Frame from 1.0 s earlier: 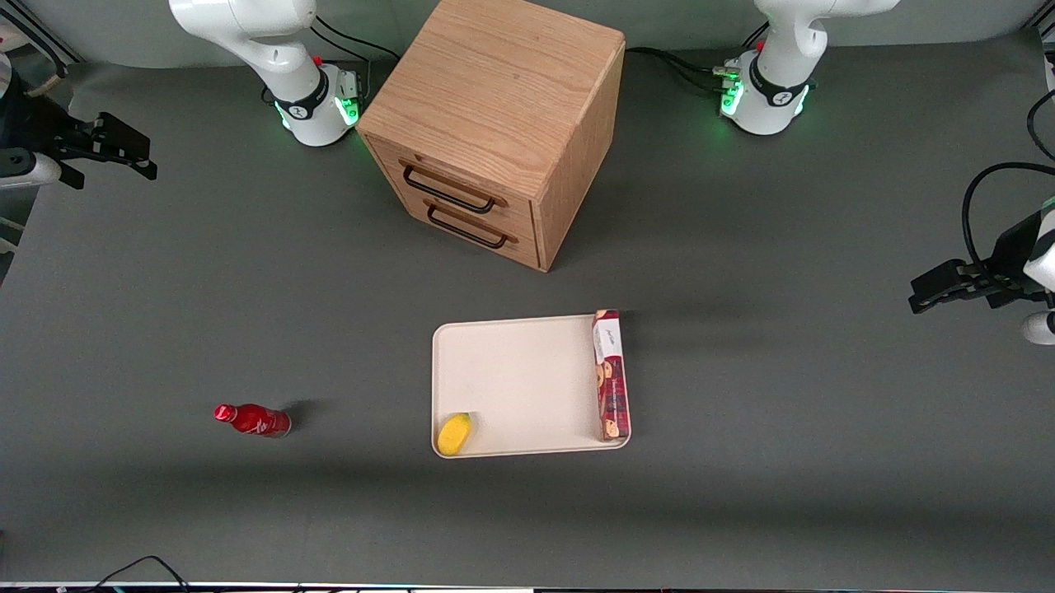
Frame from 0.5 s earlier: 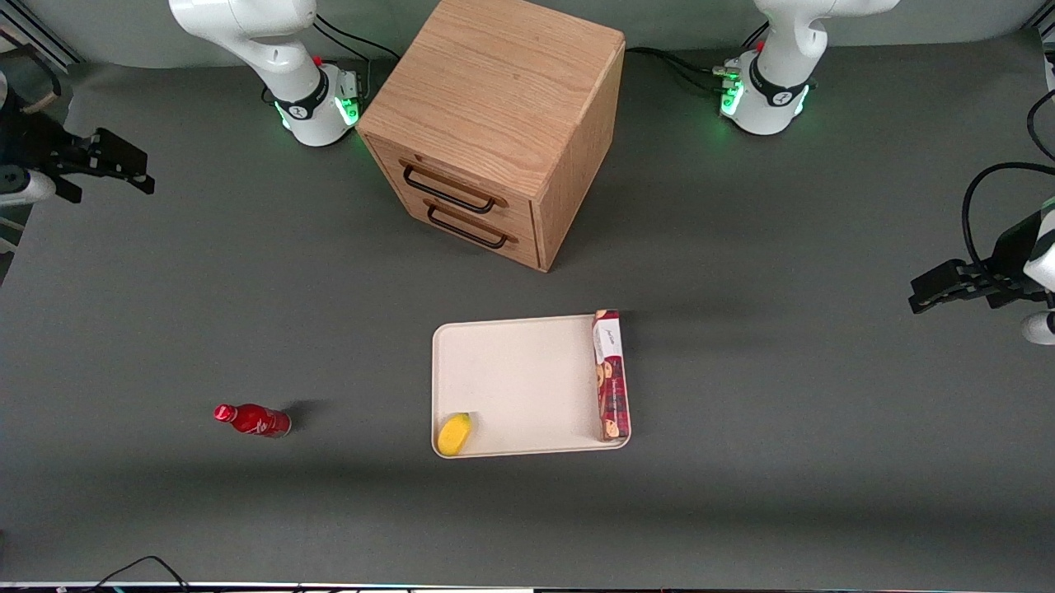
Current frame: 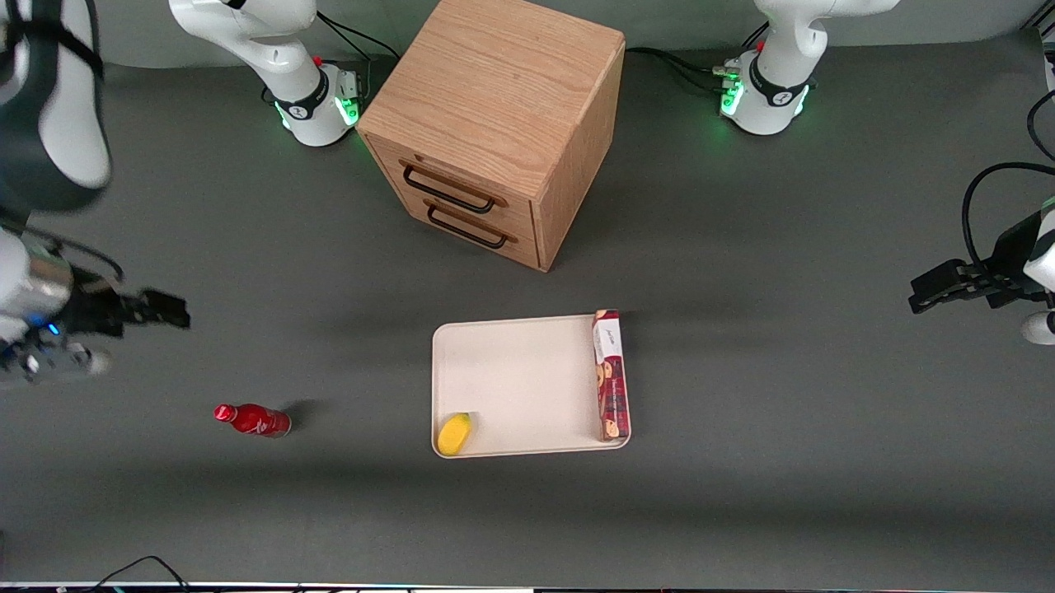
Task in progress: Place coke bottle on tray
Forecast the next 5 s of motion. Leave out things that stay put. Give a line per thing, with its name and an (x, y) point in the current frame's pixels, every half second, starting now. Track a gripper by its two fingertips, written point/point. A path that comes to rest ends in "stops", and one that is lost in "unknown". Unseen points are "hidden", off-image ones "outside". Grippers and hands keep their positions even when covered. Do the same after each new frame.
red coke bottle: (254, 420) (254, 420) (253, 419) (245, 406) (236, 383) (239, 308) (322, 319) (406, 330) (455, 336) stops
left gripper: (188, 324)/(185, 308) (249, 402)/(249, 388) (259, 416)/(263, 401) (242, 405)/(246, 389) (224, 382)/(227, 364) (221, 301)/(218, 276) (316, 318)/(316, 298) (411, 336)/(414, 321) (431, 318)/(437, 304) (344, 249)/(355, 232) (202, 210)/(203, 191)

